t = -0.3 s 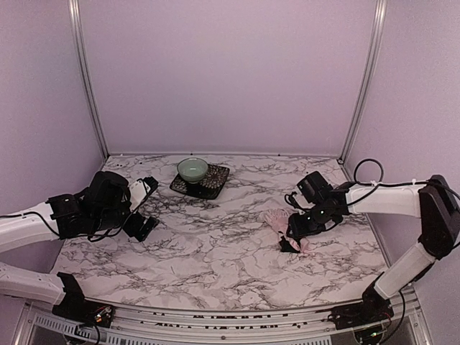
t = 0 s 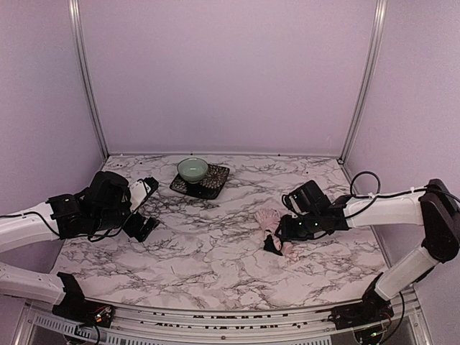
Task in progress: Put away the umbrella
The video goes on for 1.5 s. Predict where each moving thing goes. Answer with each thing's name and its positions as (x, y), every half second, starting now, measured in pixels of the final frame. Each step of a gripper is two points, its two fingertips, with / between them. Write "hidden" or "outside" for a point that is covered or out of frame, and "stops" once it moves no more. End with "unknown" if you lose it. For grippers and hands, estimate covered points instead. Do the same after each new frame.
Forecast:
pink and black folded umbrella: (274, 231) (257, 234) stops
robot's left gripper: (136, 200)/(158, 222) (137, 201)/(158, 222) (136, 201)/(158, 222) (109, 187)/(136, 193)
robot's right gripper: (276, 233)/(285, 234) (245, 230)/(265, 235) (293, 171)/(318, 178) (343, 173)/(365, 182)

